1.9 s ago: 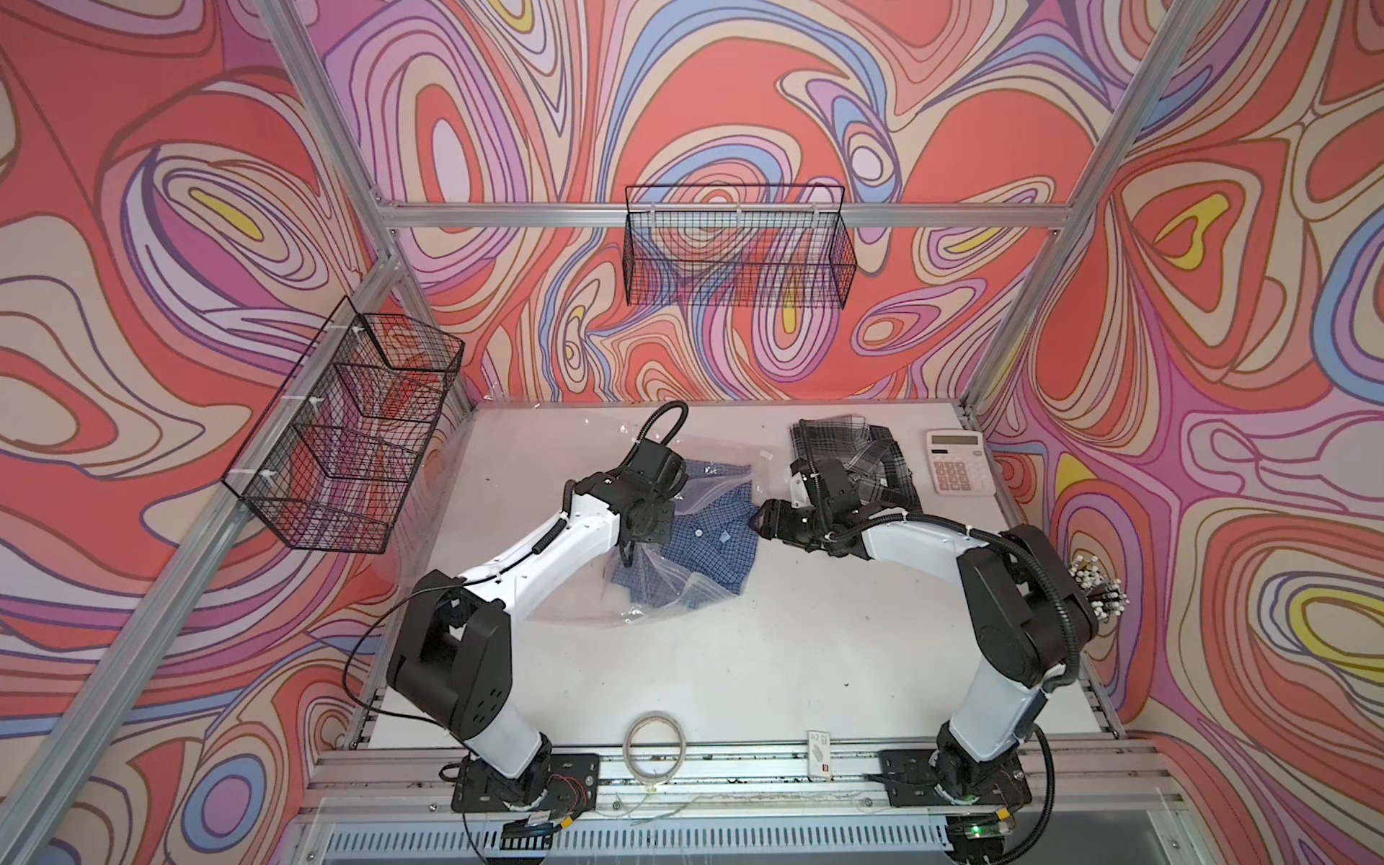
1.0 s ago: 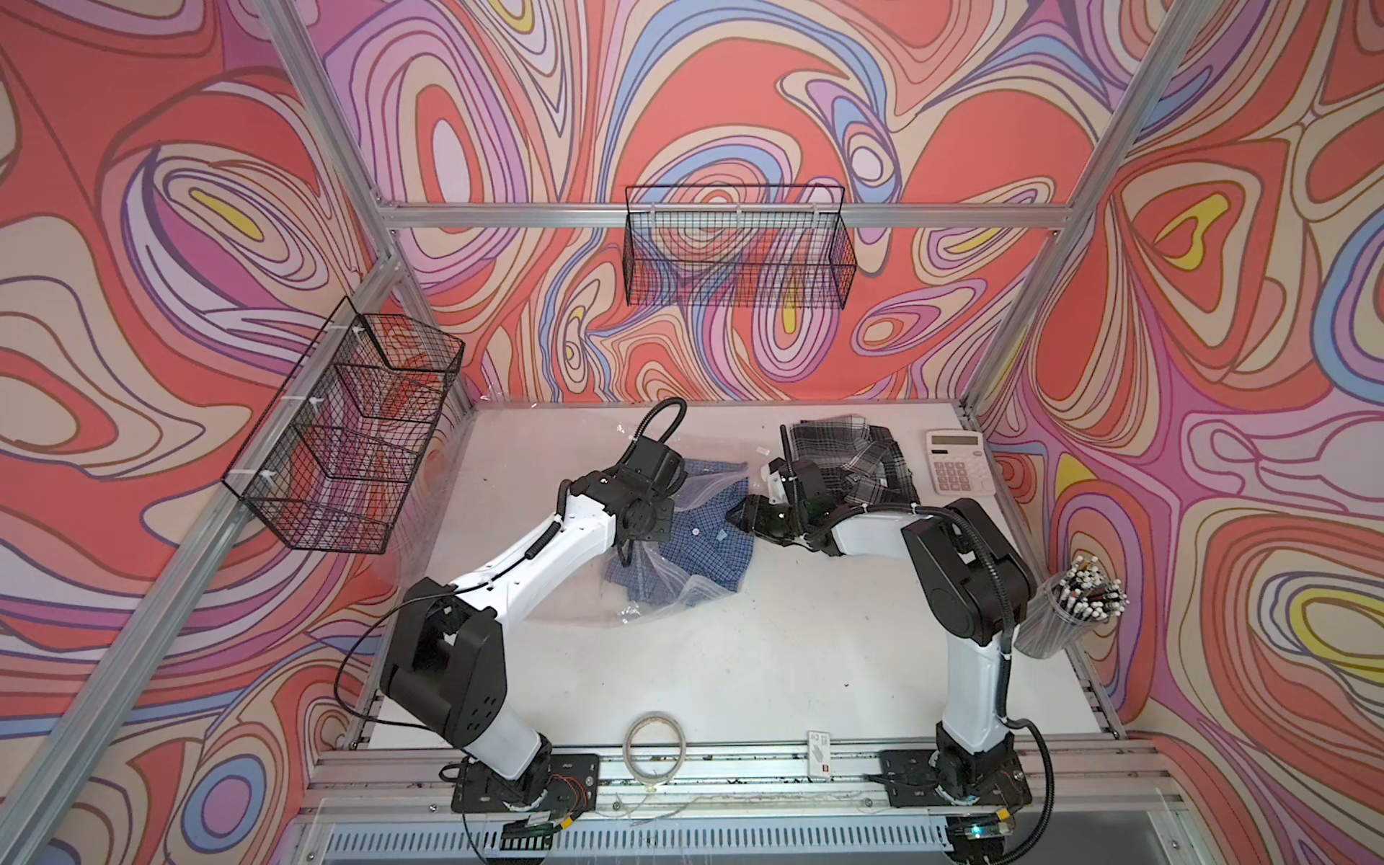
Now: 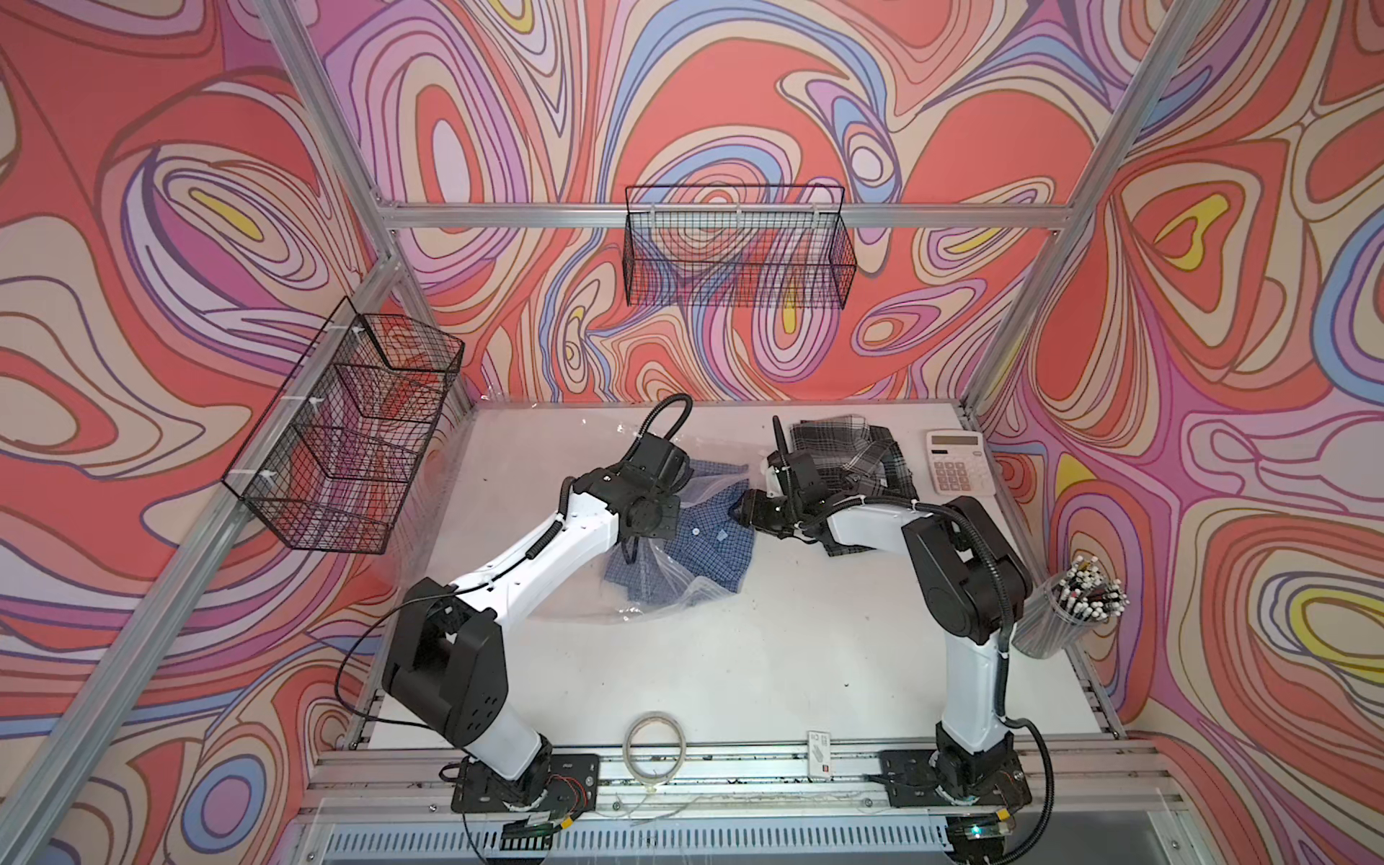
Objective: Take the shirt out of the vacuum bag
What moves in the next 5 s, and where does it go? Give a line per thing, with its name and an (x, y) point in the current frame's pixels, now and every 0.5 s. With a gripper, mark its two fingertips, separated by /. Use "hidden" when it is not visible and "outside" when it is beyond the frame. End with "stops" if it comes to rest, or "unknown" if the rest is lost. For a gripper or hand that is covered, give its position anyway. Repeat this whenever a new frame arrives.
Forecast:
blue checked shirt: (685, 534) (683, 534) (670, 536) (667, 536) (676, 535) (711, 532) (716, 532) (716, 532) (720, 533) (745, 538) (775, 535)
robot's right gripper: (729, 512)/(750, 518) (720, 511)/(739, 520) (713, 512)/(720, 518) (710, 517)/(710, 517) (721, 509)/(721, 509) (768, 504)/(768, 504) (755, 506)/(773, 515) (756, 502)/(763, 507) (763, 499)/(763, 499) (784, 498)/(784, 498) (818, 488)/(819, 488)

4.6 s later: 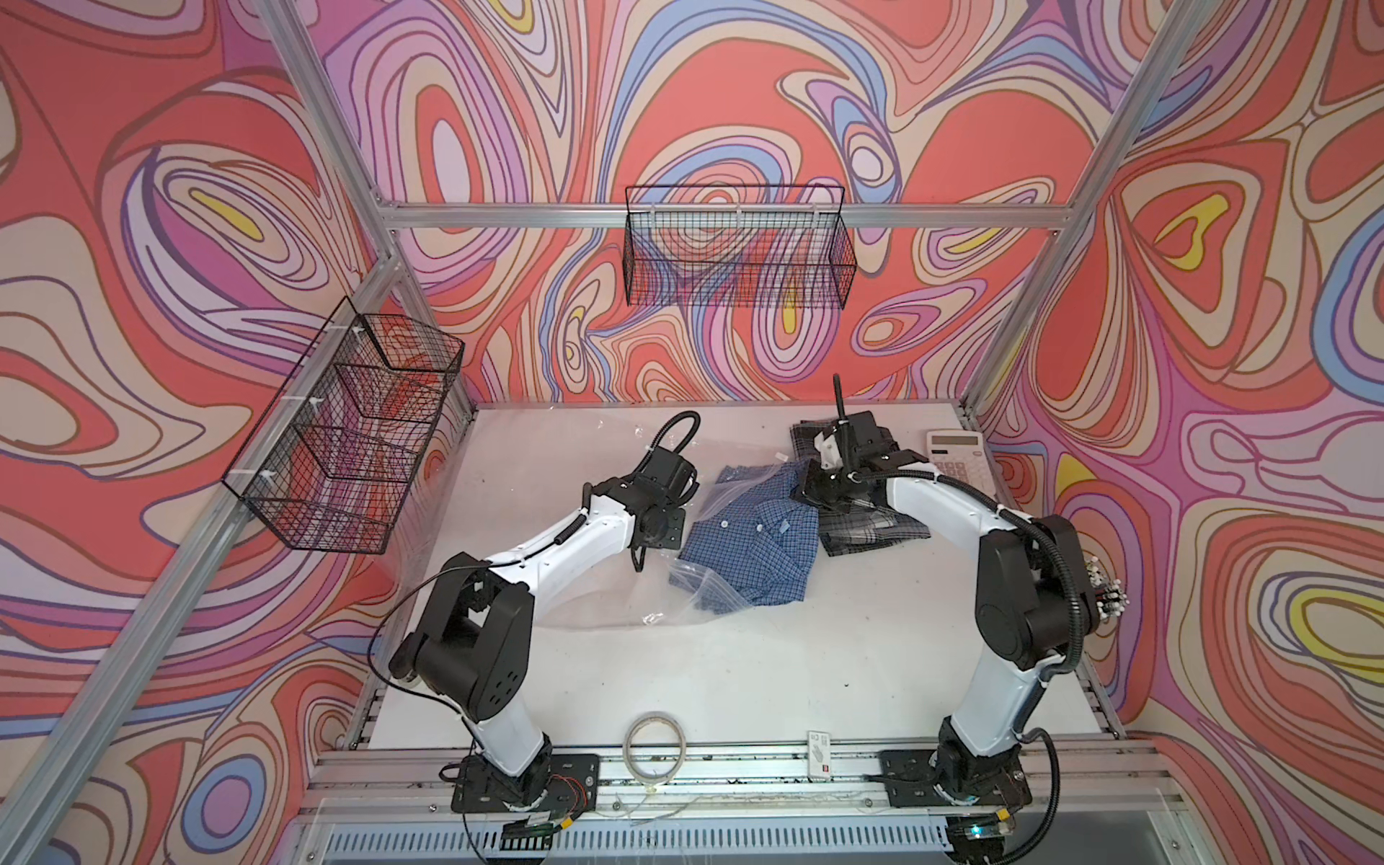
blue checked shirt: (750, 538) (781, 534) (793, 518) (795, 511) (787, 506) (787, 483) (791, 489) (780, 499) (774, 492) (771, 489) (802, 479)
robot's left gripper: (656, 530)/(657, 530) (658, 534)/(659, 534) (656, 537)/(657, 537) (652, 537)/(653, 537) (659, 528)/(660, 528) (688, 543)/(694, 546) (679, 523)/(706, 535) (599, 503)/(632, 500) (583, 509)/(609, 502) (591, 519)/(614, 511) (591, 518)/(611, 511)
robot's right gripper: (793, 495)/(793, 495) (822, 490)/(823, 490) (839, 469)/(839, 469) (838, 472)/(838, 472) (822, 472)/(822, 473) (811, 432)/(811, 432) (817, 446)/(817, 446) (810, 464)/(810, 465) (799, 456)/(799, 456) (797, 439)/(798, 439) (814, 428)/(815, 429)

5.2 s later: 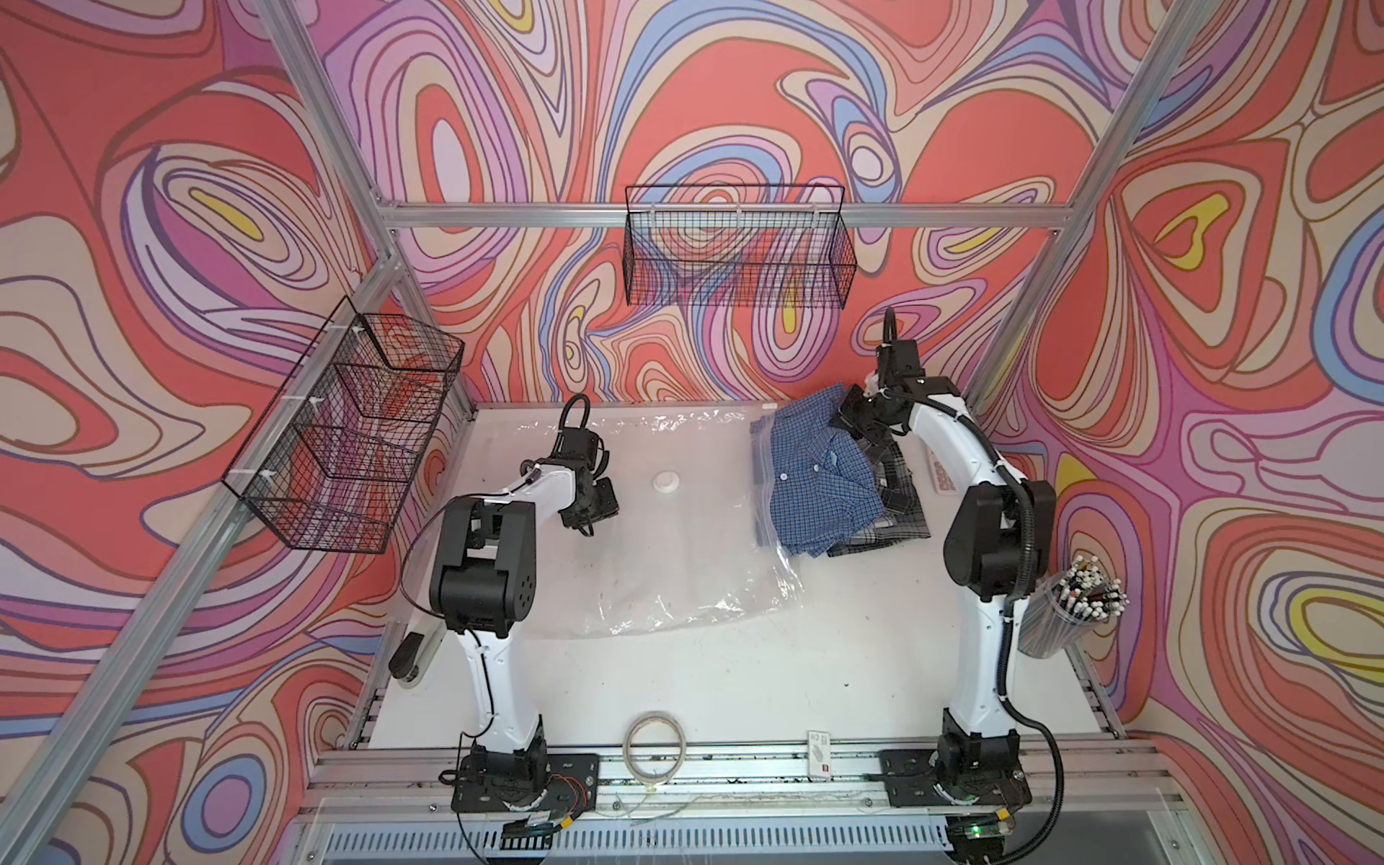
blue checked shirt: (817, 474) (832, 477) (840, 475) (844, 484) (845, 488) (843, 491) (843, 491) (843, 491) (843, 491) (847, 489) (856, 488)
robot's right gripper: (832, 424)/(832, 424) (856, 426)/(857, 427) (862, 434)/(862, 434) (872, 448)/(881, 453) (873, 472)/(887, 483) (881, 448)/(903, 464) (877, 506)/(898, 522) (883, 509)/(905, 525) (881, 524)/(895, 535) (895, 511)/(895, 511) (911, 492)/(911, 492)

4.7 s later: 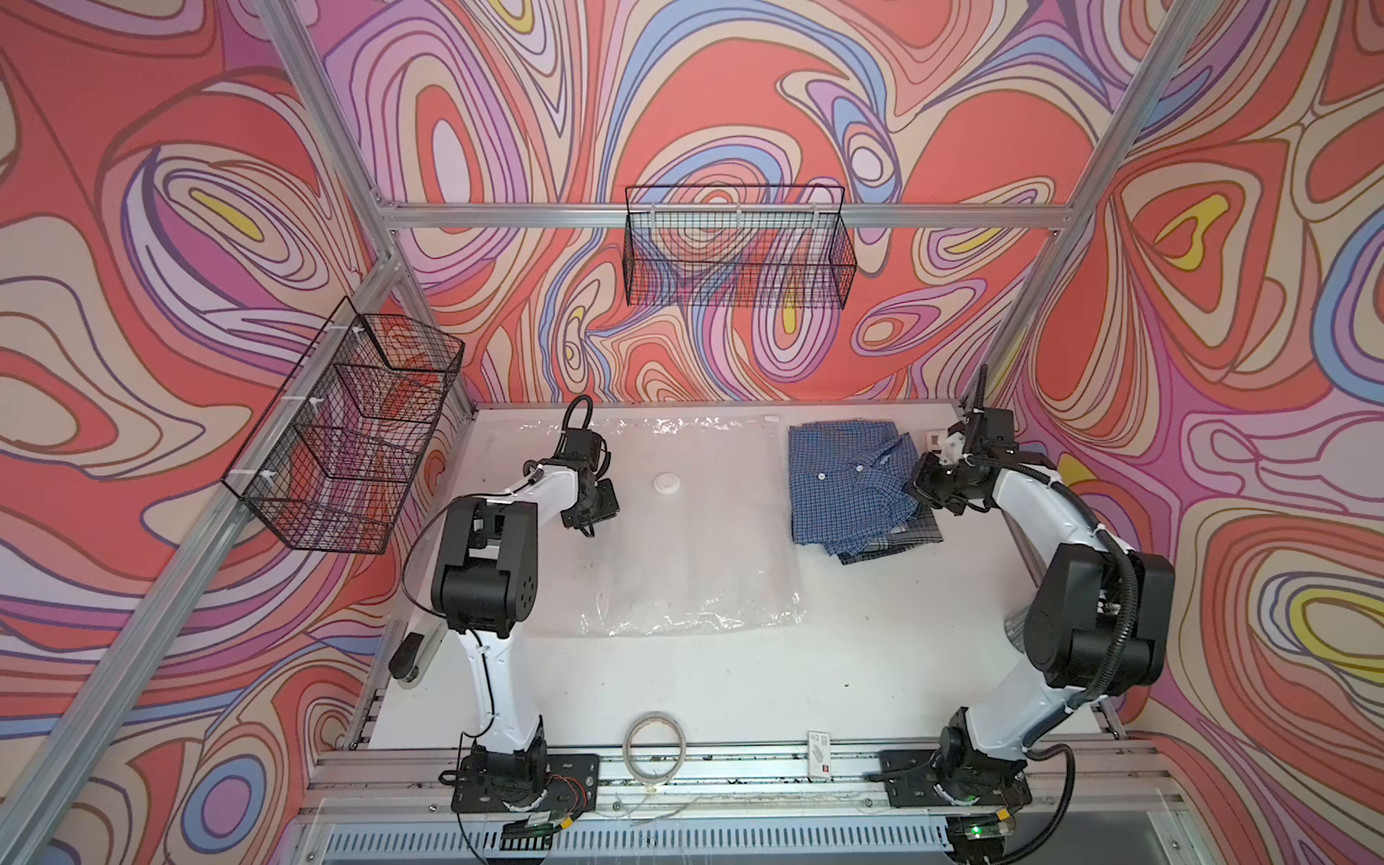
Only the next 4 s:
robot's left gripper: (592, 517)/(609, 512) (592, 517)/(609, 512) (592, 518)/(610, 512) (590, 517)/(612, 510) (571, 493)/(603, 487) (510, 534)/(550, 521) (517, 529)/(560, 521) (526, 529)/(570, 524) (523, 527)/(576, 522)
robot's right gripper: (906, 489)/(906, 489) (922, 465)/(922, 465) (935, 515)/(935, 515) (941, 465)/(956, 477) (904, 491)/(913, 502) (934, 457)/(950, 467) (907, 507)/(932, 514) (887, 505)/(915, 508) (876, 503)/(922, 507)

